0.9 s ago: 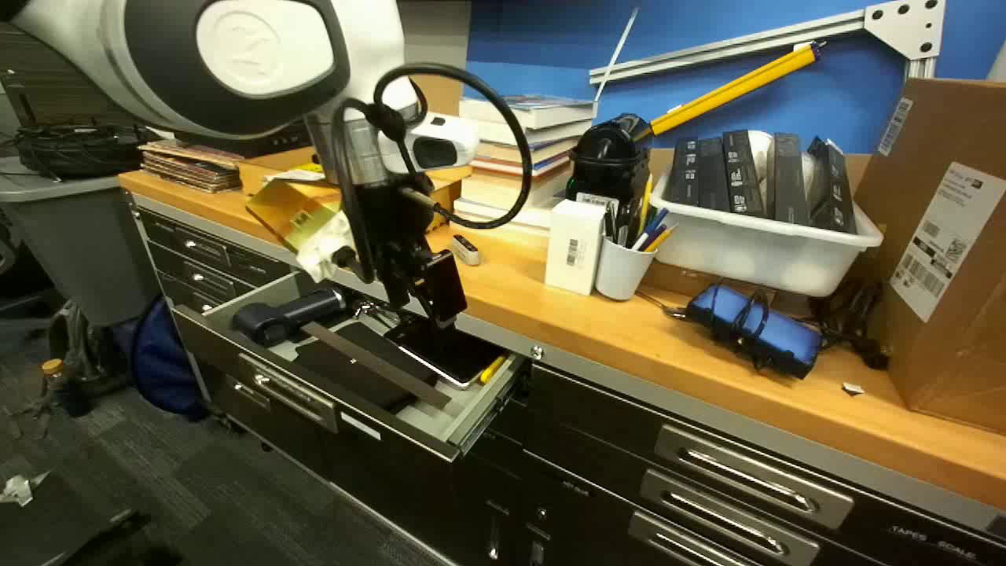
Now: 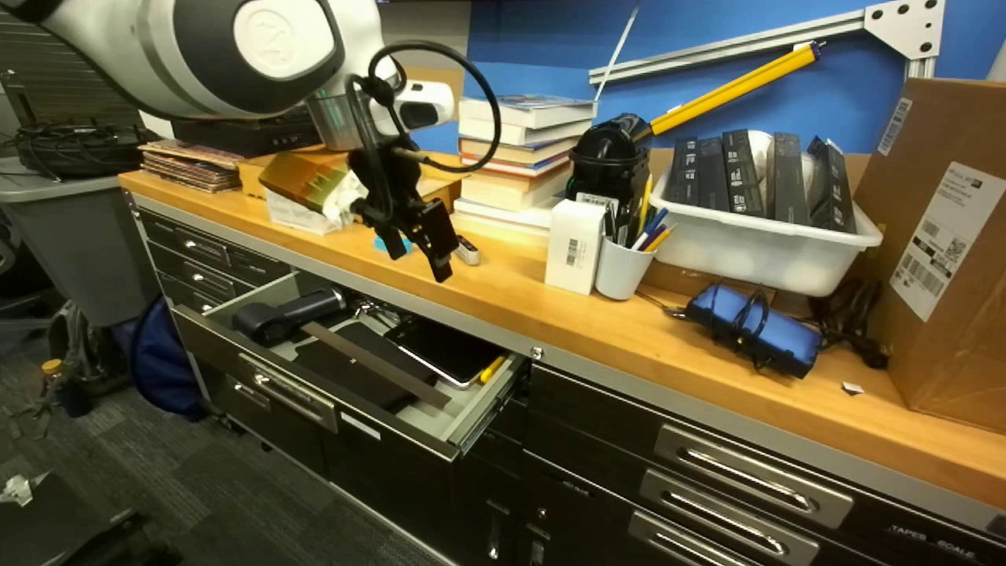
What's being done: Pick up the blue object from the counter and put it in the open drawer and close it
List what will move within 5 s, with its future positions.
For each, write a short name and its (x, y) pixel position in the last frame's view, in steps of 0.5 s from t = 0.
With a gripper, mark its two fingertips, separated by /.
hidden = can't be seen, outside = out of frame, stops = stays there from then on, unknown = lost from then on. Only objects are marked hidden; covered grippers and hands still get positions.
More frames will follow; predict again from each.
blue toy brick: (390, 244) (390, 244) (390, 244) (390, 244) (383, 247) (369, 284) (373, 340) (375, 355) (376, 353) (377, 352) (404, 332)
black drawer with metal handle: (352, 368) (352, 368) (352, 368) (352, 368) (352, 368) (352, 368) (352, 368) (353, 367) (354, 366) (355, 365) (376, 352)
gripper: (444, 279)/(401, 260) (416, 248)/(378, 237) (405, 249)/(367, 241) (410, 246)/(373, 242) (404, 250)/(375, 247) (393, 282)/(362, 279) (387, 349)/(355, 340) (384, 354)/(343, 341) (351, 398)/(308, 380) (351, 430)/(308, 412) (376, 397)/(340, 383)

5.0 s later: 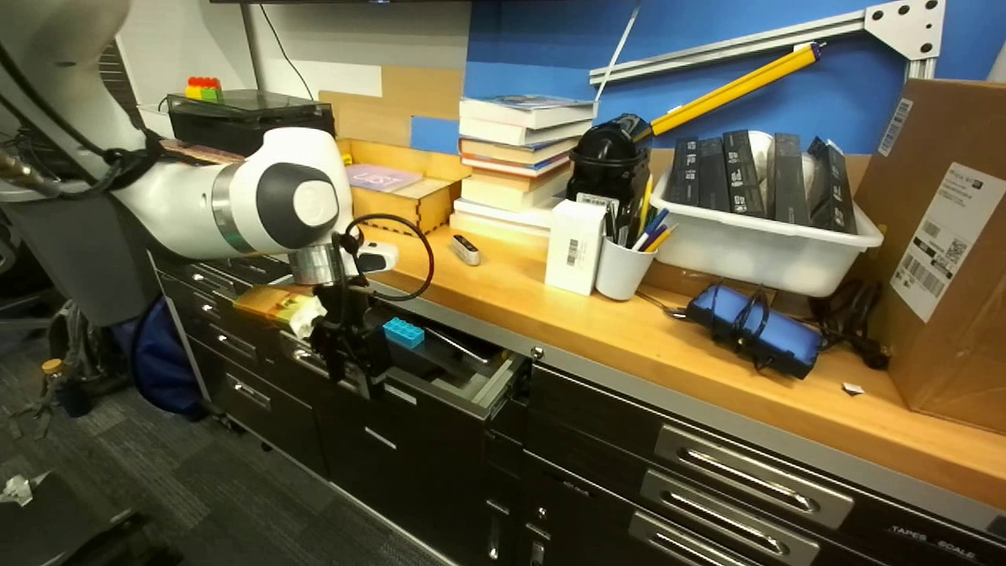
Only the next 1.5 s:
black drawer with metal handle: (376, 352) (398, 337) (406, 333) (406, 333)
gripper: (376, 397)/(340, 383) (401, 352)/(368, 345) (412, 338)/(382, 333) (414, 318)/(384, 313)

